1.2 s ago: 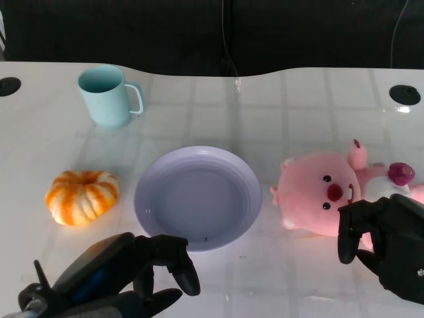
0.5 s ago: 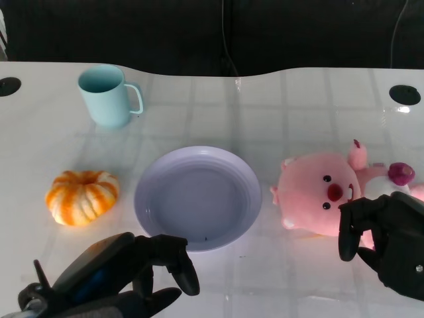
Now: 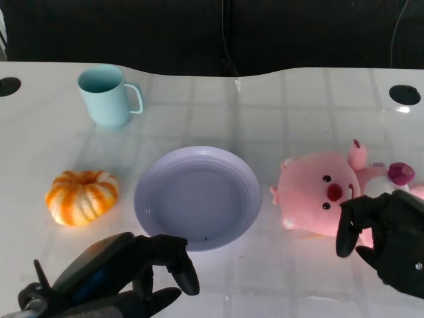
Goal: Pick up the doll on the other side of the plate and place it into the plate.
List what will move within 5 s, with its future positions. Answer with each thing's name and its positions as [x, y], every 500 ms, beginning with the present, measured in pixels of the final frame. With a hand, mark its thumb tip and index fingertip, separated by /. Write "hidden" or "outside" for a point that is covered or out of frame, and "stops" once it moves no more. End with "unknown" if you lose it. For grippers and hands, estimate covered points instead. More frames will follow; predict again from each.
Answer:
pink plush doll: [341, 193] [341, 193] [341, 193] [341, 193] [343, 180] [339, 167] [336, 163] [312, 156] [252, 148] [192, 158] [194, 176]
hand on the left: [180, 291]/[194, 293] [180, 291]/[194, 293] [180, 291]/[193, 293] [180, 291]/[193, 292] [180, 294]/[194, 295] [182, 295]/[195, 295] [180, 295]/[194, 295] [181, 296]/[194, 296] [185, 300]/[199, 301] [190, 306]/[204, 305] [192, 309]/[206, 307]
hand on the right: [356, 248]/[342, 256] [354, 229]/[339, 194] [355, 218]/[344, 158] [362, 218]/[360, 162] [358, 193]/[361, 161] [356, 180]/[357, 150] [353, 180]/[358, 149] [329, 179]/[336, 142] [273, 177]/[279, 130] [222, 175]/[217, 134] [218, 180]/[207, 130]

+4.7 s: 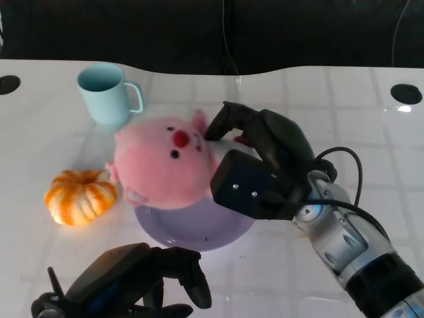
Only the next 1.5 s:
pink plush doll: [184, 163] [201, 185] stops
hand on the right: [215, 178]/[207, 138] [220, 181]/[207, 125] [260, 193]/[240, 134] [320, 229]/[297, 204]

